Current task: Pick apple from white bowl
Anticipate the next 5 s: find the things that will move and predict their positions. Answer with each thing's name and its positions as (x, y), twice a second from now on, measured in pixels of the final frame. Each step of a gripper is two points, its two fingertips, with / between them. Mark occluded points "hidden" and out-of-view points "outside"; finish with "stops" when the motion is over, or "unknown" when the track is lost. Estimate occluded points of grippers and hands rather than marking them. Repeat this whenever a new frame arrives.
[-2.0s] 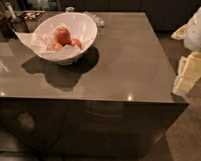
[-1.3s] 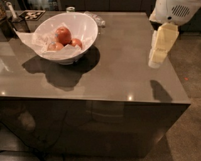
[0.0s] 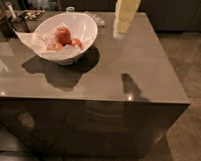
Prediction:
robot gripper: (118, 37)/(117, 0) (105, 30)/(103, 0) (99, 27)/(97, 0) (88, 23)/(83, 0) (85, 25)/(79, 0) (82, 27)/(74, 0) (79, 27)/(71, 0) (75, 32)/(65, 1) (73, 38)/(62, 4) (72, 42)/(61, 8) (72, 46)/(60, 14)

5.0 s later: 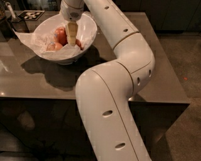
red apple with sticker: (62, 36) (62, 36) (62, 36) (61, 36) (59, 35) (57, 35) (56, 35) (56, 35) (56, 35) (59, 36) (59, 36)
robot gripper: (72, 46)/(60, 14) (71, 46)/(61, 15) (71, 46)/(62, 21) (70, 47)/(62, 27) (70, 47)/(63, 29) (69, 46)/(64, 30) (67, 44)/(64, 31) (67, 44)/(64, 31) (67, 44)/(63, 30) (69, 46)/(60, 18) (68, 47)/(57, 13)

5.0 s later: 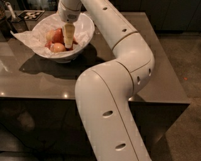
red apple with sticker: (59, 36) (59, 36) (58, 36) (58, 36) (58, 36) (57, 36) (57, 36) (56, 35) (55, 35) (55, 33) (55, 31)
robot gripper: (68, 47)/(57, 13) (67, 48)/(57, 14) (66, 48)/(57, 14) (66, 48)/(57, 15) (66, 48)/(58, 18) (64, 46)/(58, 26) (62, 43)/(59, 30) (62, 43)/(58, 30) (60, 43)/(57, 30) (60, 42)/(57, 28) (59, 42)/(57, 27)

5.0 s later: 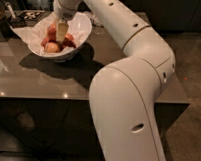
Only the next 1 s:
red apple with sticker: (55, 31) (55, 28) (52, 21)
robot gripper: (59, 42)/(57, 27) (60, 37)/(58, 24) (58, 31)/(54, 17)

